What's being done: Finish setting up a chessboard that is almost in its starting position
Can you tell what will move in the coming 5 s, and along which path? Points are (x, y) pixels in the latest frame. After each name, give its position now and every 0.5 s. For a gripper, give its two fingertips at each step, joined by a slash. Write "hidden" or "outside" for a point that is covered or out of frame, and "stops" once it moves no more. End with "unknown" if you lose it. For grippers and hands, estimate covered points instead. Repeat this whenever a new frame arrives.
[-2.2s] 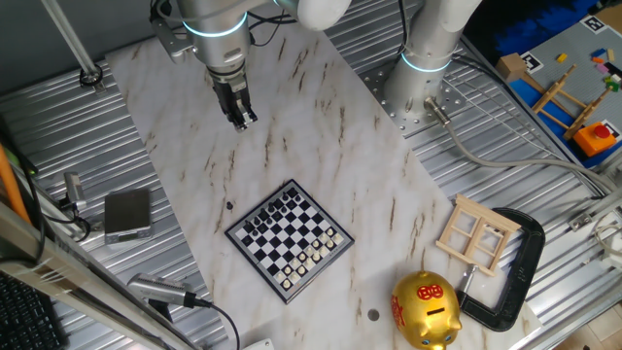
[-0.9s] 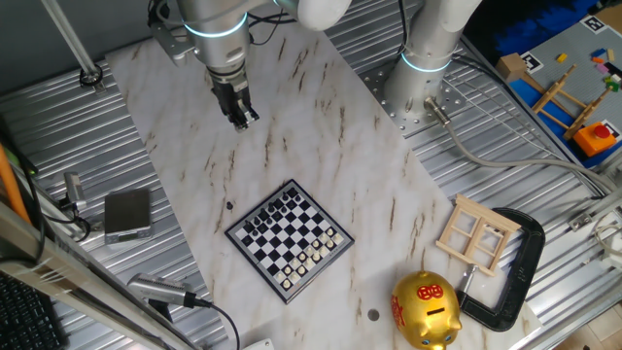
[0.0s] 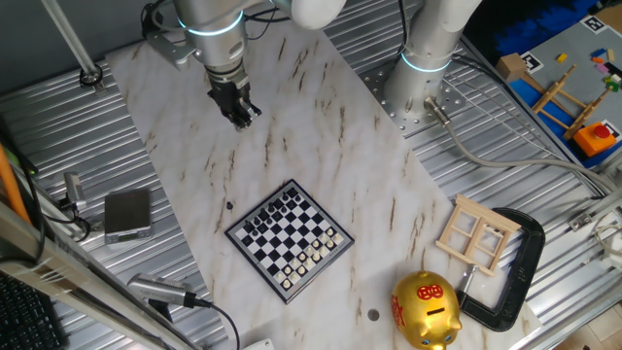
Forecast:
gripper: (241, 130)/(241, 130) (241, 130)/(241, 130) (238, 140)/(238, 140) (221, 165)/(221, 165) (212, 179)/(212, 179) (214, 187)/(214, 187) (215, 192)/(215, 192) (216, 192)/(216, 192) (218, 194)/(213, 190) (224, 192)/(219, 187) (226, 193)/(221, 188)

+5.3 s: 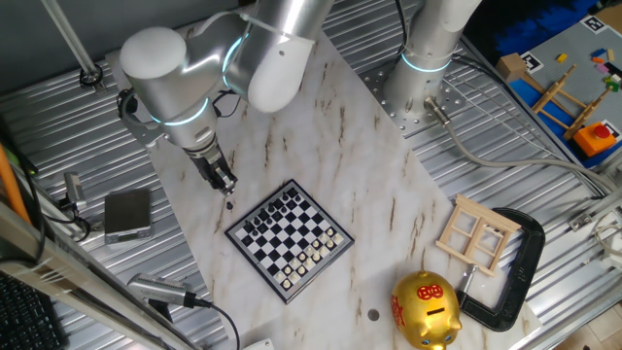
gripper: (228, 194)/(222, 189) (227, 198)/(222, 193) (229, 201)/(219, 191) (228, 201)/(219, 192) (227, 198)/(221, 194) (228, 199)/(221, 193) (230, 205)/(219, 195) stops

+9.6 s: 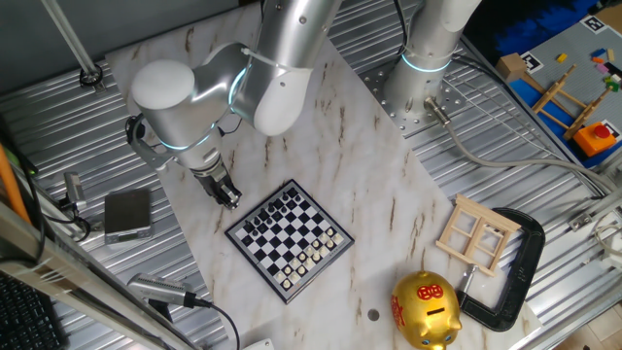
black chess piece: (229, 205) (229, 205) (230, 205) (230, 205) (229, 205) (225, 203) (221, 206) (217, 209) (217, 211) (219, 215) (224, 221)
gripper: (231, 208)/(226, 203) (231, 208)/(226, 203) (231, 209)/(226, 204) (230, 208)/(226, 205) (230, 207)/(228, 205) (223, 205)/(221, 203) (215, 211)/(213, 209) (216, 210)/(214, 208) (217, 211)/(214, 209) (219, 220)/(217, 218) (225, 223)/(223, 221)

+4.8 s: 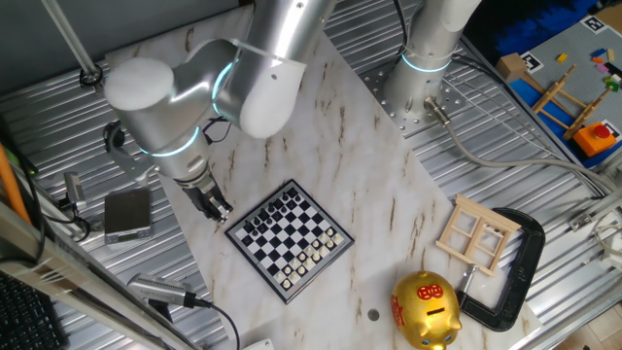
black chess piece: (221, 220) (229, 223) (234, 226) (237, 227) (239, 229) (240, 231) stops
gripper: (222, 222)/(220, 220) (228, 225)/(226, 223) (232, 227)/(230, 225) (235, 230)/(233, 228) (236, 231)/(234, 230) stops

